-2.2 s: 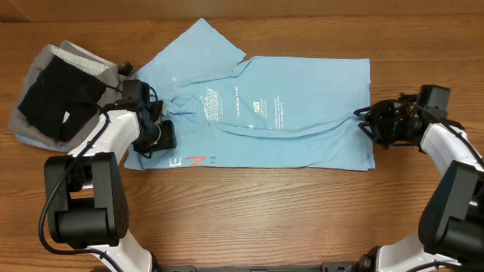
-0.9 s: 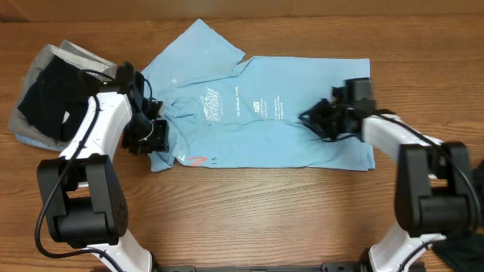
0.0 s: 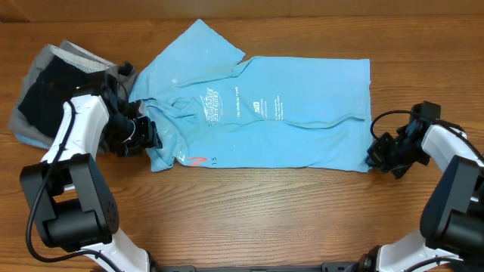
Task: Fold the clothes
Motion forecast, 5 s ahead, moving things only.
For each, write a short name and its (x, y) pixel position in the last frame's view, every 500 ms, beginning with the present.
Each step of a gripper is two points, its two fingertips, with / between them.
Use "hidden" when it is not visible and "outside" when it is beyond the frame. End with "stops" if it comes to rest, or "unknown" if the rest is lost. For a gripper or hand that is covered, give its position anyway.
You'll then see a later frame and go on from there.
light blue t-shirt: (249, 107) (254, 108) (254, 108) (254, 111) (247, 120) (240, 128) stops
robot's left gripper: (143, 152)/(161, 146) (142, 151)/(162, 145) (150, 163)/(170, 156) (154, 162)/(154, 162) (126, 169)/(134, 164) (129, 155)/(139, 149) (124, 98)/(145, 94) (172, 71)/(194, 71) (179, 86)/(199, 84) (155, 110)/(158, 109) (140, 140)/(152, 137)
robot's right gripper: (367, 164)/(367, 164) (390, 153)/(390, 153) (390, 156)/(390, 156) (388, 165)/(388, 166) (388, 173)/(395, 179) (366, 138)/(373, 146) (386, 82)/(398, 92) (388, 72)/(401, 83) (358, 82)/(373, 92) (387, 106)/(393, 114) (364, 167)/(378, 184)

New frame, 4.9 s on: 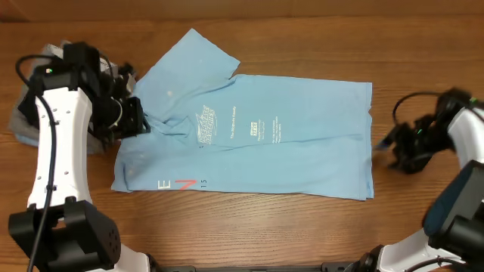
light blue t-shirt: (239, 130) (254, 134) (267, 137) (271, 138) (271, 138) (271, 138) (272, 139) (272, 141) (273, 142) (273, 142) (274, 149)
robot's left gripper: (138, 134)/(150, 131) (141, 142)/(154, 138) (140, 138)/(156, 133) (166, 88)/(188, 88) (179, 53)/(201, 54) (190, 56)/(199, 57) (200, 62)/(200, 62) (193, 42)/(193, 42) (197, 59)/(197, 59) (197, 60)/(197, 60) (184, 68)/(184, 68)
robot's right gripper: (371, 153)/(385, 169) (365, 190)/(365, 190) (398, 189)/(406, 199) (407, 115)/(418, 133) (380, 106)/(392, 121) (376, 110)/(389, 123) (387, 87)/(401, 99) (399, 62)/(414, 72) (390, 83)/(404, 93) (396, 95)/(397, 96) (407, 94)/(407, 94)

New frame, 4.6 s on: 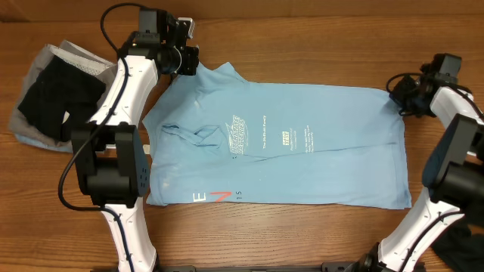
light blue t-shirt: (273, 142) (275, 151) (276, 159) (274, 162) stops
robot's left gripper: (196, 61)/(196, 61) (180, 77)/(181, 77) (167, 110)/(167, 110) (158, 127)/(158, 127) (153, 139)/(160, 139) (149, 141)/(160, 141) (139, 114)/(161, 114) (201, 125)/(219, 130) (209, 139)/(220, 142) (211, 145)/(214, 146) (210, 138)/(220, 141)
robot's right gripper: (396, 97)/(396, 97) (407, 101)/(407, 101) (422, 129)/(422, 130) (416, 148)/(416, 148) (416, 161)/(422, 169) (405, 147)/(415, 160) (417, 104)/(433, 121) (392, 105)/(410, 120) stops

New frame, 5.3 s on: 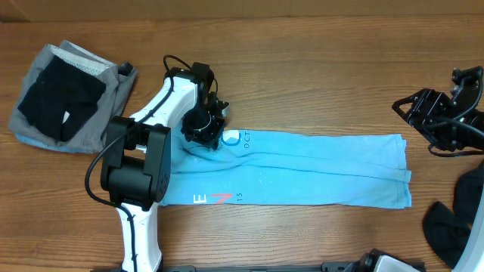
robot's left gripper: (213, 146)/(216, 147) (213, 136)/(215, 137) (207, 135)/(219, 139) (211, 149)/(211, 149) (206, 134)/(218, 137) (214, 150)/(214, 150) (223, 152)/(223, 152) (221, 187)/(231, 188) (186, 142)/(205, 144) (193, 144)/(203, 146) (192, 162)/(192, 162)

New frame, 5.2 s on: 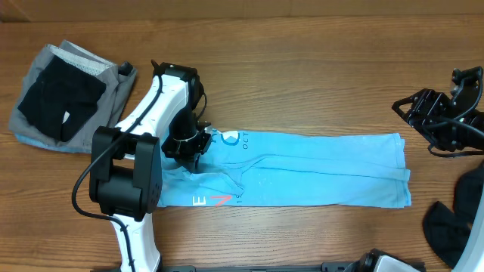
light blue t-shirt: (272, 167) (272, 167) (272, 167) (272, 167) (245, 156) stops
robot's left gripper: (194, 171)/(194, 172) (192, 180)/(199, 180) (175, 151)/(187, 150) (178, 144)/(180, 143) (152, 122)/(156, 121) (152, 125)/(157, 123) (151, 125)/(157, 123) (151, 125)/(158, 122) (148, 118)/(162, 113) (151, 133)/(167, 128) (152, 133)/(167, 128)
robot's right gripper: (392, 107)/(410, 121) (392, 107)/(410, 121) (392, 108)/(410, 122) (386, 110)/(403, 124) (379, 108)/(390, 116) (368, 139)/(376, 145) (371, 141)/(372, 142) (391, 130)/(406, 145) (383, 137)/(397, 151) (368, 158)/(381, 171) (380, 164)/(380, 164)

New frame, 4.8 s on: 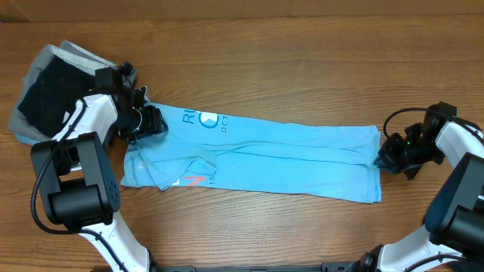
robot's right gripper: (375, 164)/(376, 164) (383, 165)/(386, 167) (385, 169)/(393, 177) (364, 144)/(375, 156) (351, 174)/(351, 174) (346, 144)/(349, 148) (348, 158)/(353, 162) (360, 170)/(365, 175) (368, 158)/(372, 163) (378, 160)/(380, 162) (370, 180)/(370, 180)

